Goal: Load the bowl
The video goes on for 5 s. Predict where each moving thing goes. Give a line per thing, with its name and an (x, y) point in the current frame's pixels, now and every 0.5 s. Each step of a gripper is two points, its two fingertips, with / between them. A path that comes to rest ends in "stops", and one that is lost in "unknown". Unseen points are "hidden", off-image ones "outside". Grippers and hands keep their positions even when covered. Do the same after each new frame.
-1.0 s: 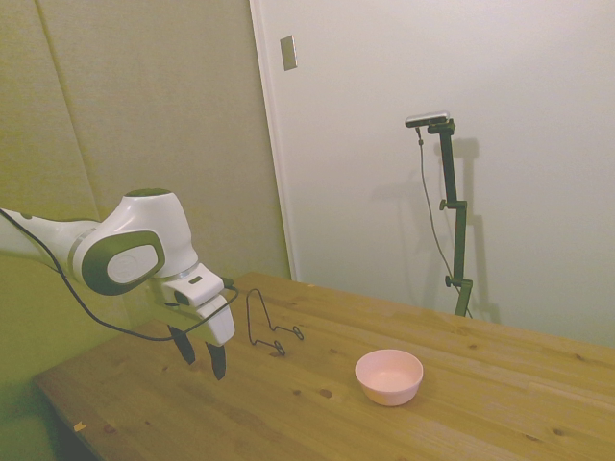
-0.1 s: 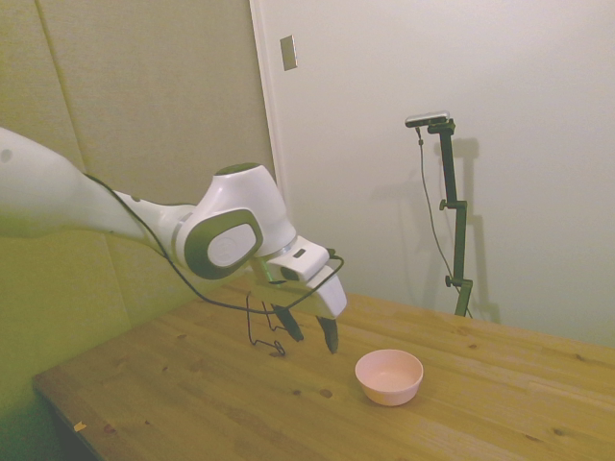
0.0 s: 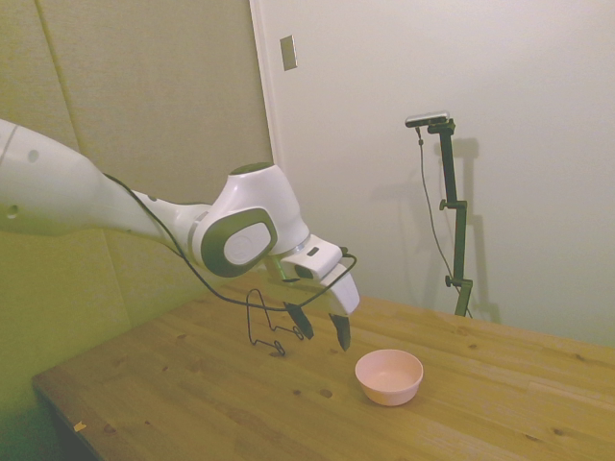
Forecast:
pink bowl: (389, 376) (389, 376) (389, 376) (389, 376) (390, 375) (385, 368) (344, 333) (304, 306) (286, 307) (273, 312) (270, 313)
gripper: (344, 344)/(312, 333) (373, 359)/(341, 348) (388, 377)/(357, 365) (382, 378)/(359, 368) (372, 376)/(362, 370) (365, 358)/(364, 358) (302, 298)/(302, 298) (282, 283)/(282, 283) (273, 289)/(273, 289) (257, 292)/(257, 292) (254, 292)/(254, 292)

